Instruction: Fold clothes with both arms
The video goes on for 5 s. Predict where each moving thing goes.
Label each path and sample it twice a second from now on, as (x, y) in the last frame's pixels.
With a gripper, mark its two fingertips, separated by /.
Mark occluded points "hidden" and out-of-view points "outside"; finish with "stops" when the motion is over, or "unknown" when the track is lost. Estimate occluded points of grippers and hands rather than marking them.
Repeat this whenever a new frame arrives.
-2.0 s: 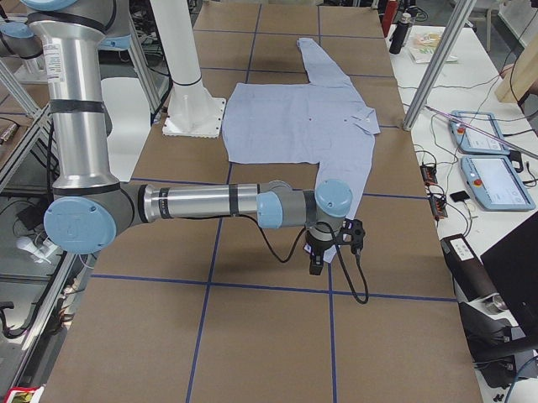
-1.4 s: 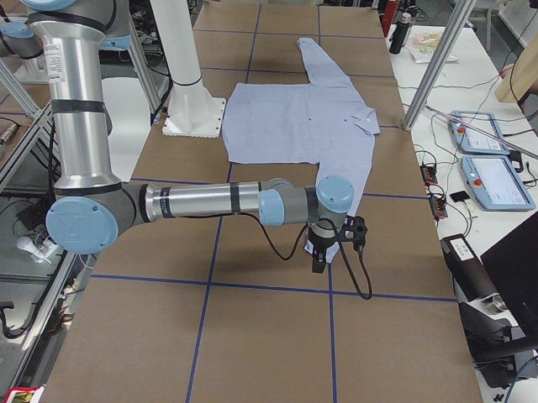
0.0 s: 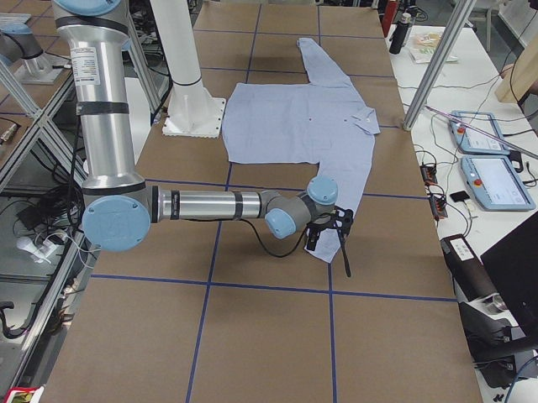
light blue shirt: (307, 132) (307, 132) (307, 132) (307, 132) (307, 132) (307, 132) (306, 130) (305, 127) (304, 125) (303, 122) (302, 120)
robot's right gripper: (318, 224)/(312, 246) (317, 227)/(309, 247) (313, 235)/(303, 253) (311, 242)/(302, 257) (314, 240)/(305, 253) (316, 241)/(307, 254) (317, 236)/(316, 237) (334, 184)/(334, 184) (337, 127)/(337, 127) (335, 95)/(335, 95) (333, 83)/(333, 83)

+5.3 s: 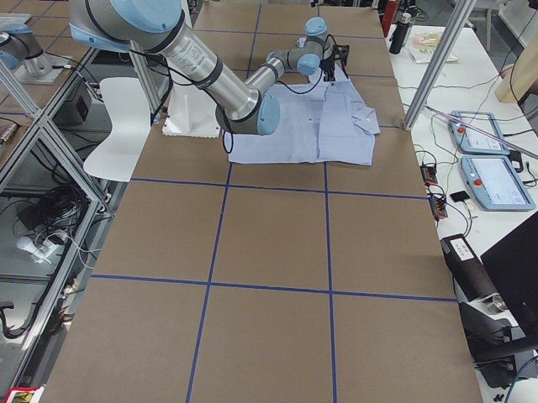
robot's left gripper: (317, 4)/(314, 8) (317, 4)/(314, 7) (318, 4)/(314, 7) (318, 5)/(314, 9) (318, 13)/(316, 17) (320, 24)/(321, 28) (314, 30)/(315, 34) (307, 37)/(309, 40) (304, 39)/(306, 42) (306, 41)/(306, 41) (318, 39)/(318, 39)
robot's right gripper: (333, 82)/(333, 82) (334, 77)/(334, 77) (335, 74)/(334, 76) (334, 63)/(330, 79) (333, 78)/(325, 93) (331, 99)/(322, 114) (334, 103)/(324, 118) (334, 102)/(323, 118) (333, 103)/(322, 119) (334, 102)/(324, 118) (340, 108)/(329, 124)

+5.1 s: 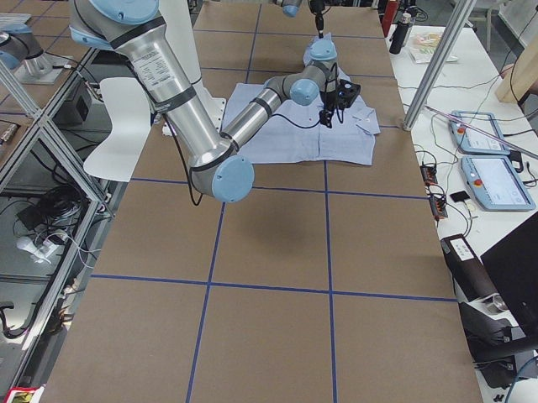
robot's left gripper: (324, 40)/(324, 40) (334, 69)/(334, 69) (332, 100)/(332, 100) (326, 113)/(326, 113) (324, 119)/(328, 119) (313, 103)/(321, 101) (299, 74)/(303, 70) (297, 62)/(299, 60) (296, 58)/(298, 54) stops
robot's right gripper: (342, 114)/(331, 131) (346, 145)/(339, 163) (345, 157)/(339, 176) (345, 158)/(339, 177) (344, 156)/(338, 174) (325, 136)/(316, 154) (281, 125)/(268, 139) (246, 143)/(232, 155) (241, 149)/(227, 159) (239, 152)/(226, 161) (238, 155)/(227, 163)

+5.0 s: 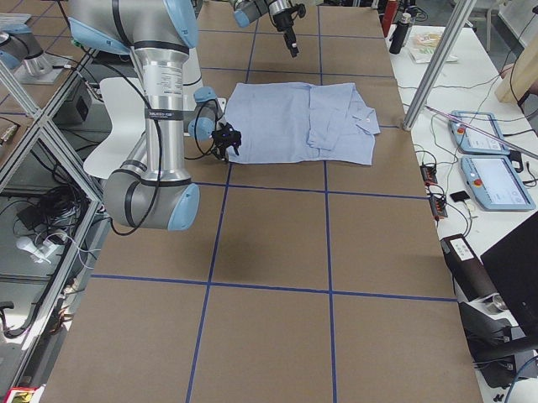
robot's left gripper: (296, 58)/(297, 54) (295, 58)/(297, 55) (271, 66)/(276, 67) (247, 70)/(252, 74) (240, 74)/(245, 80) (236, 79)/(241, 85) (236, 82)/(240, 87) (237, 83)/(240, 87) (239, 84)/(241, 86) (240, 81)/(240, 81) (239, 73)/(239, 73)
robot's right gripper: (238, 155)/(227, 163) (234, 157)/(233, 158) (233, 151)/(233, 151) (233, 151)/(233, 151) (233, 151)/(233, 151) (233, 151)/(233, 151) (233, 151)/(233, 152) (233, 151)/(233, 151) (233, 151)/(233, 151) (233, 150)/(232, 150) (232, 143)/(231, 143)

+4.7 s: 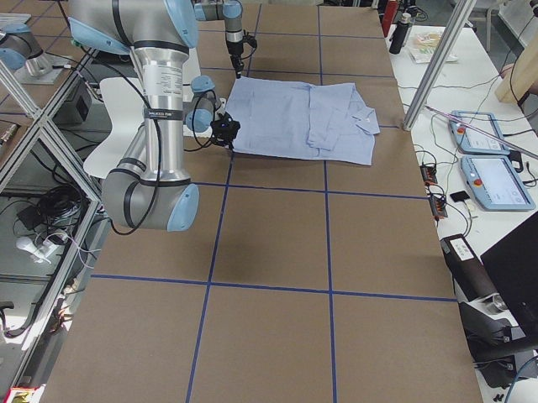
light blue shirt: (298, 121) (299, 120) (302, 119) (308, 119) (313, 118) (318, 120) (324, 121) (329, 123) (332, 122) stops
robot's left gripper: (239, 77)/(239, 77) (242, 70)/(242, 70) (263, 58)/(264, 58) (271, 52)/(271, 52) (274, 50)/(275, 50) (287, 57)/(287, 57) (307, 63)/(307, 63) (323, 69)/(323, 69) (336, 73)/(336, 73) (346, 73)/(347, 73) (352, 75)/(352, 76)
robot's right gripper: (232, 147)/(232, 148) (233, 140)/(233, 140) (249, 134)/(248, 134) (263, 133)/(263, 133) (272, 130)/(272, 130) (294, 132)/(294, 132) (319, 140)/(318, 140) (337, 142)/(337, 142) (352, 143)/(351, 143) (364, 145)/(363, 145) (367, 151)/(367, 151)

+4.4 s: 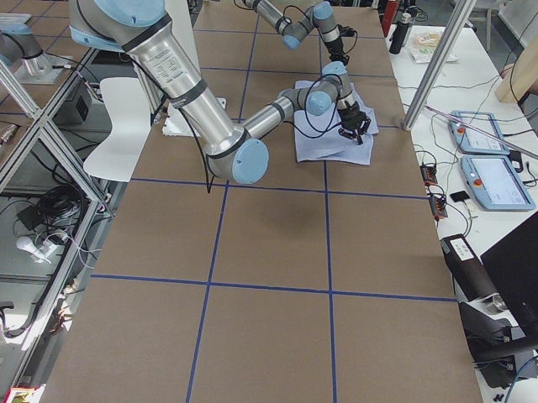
light blue shirt: (335, 122) (335, 122) (335, 122) (335, 123) (335, 123) (335, 123) (335, 123) (335, 123) (335, 123) (335, 123) (312, 127)
robot's left gripper: (345, 73)/(345, 73) (351, 75)/(352, 75) (353, 77)/(353, 77) (353, 77)/(354, 78) (358, 71)/(361, 71) (357, 67)/(360, 66) stops
robot's right gripper: (361, 144)/(361, 144) (367, 151)/(366, 151) (365, 156)/(365, 156) (367, 156)/(361, 159) (363, 140)/(345, 149) (321, 130)/(302, 139) (310, 145)/(291, 153) (314, 153)/(297, 161) (314, 155)/(300, 162) (309, 158)/(308, 158) (296, 147)/(295, 147)

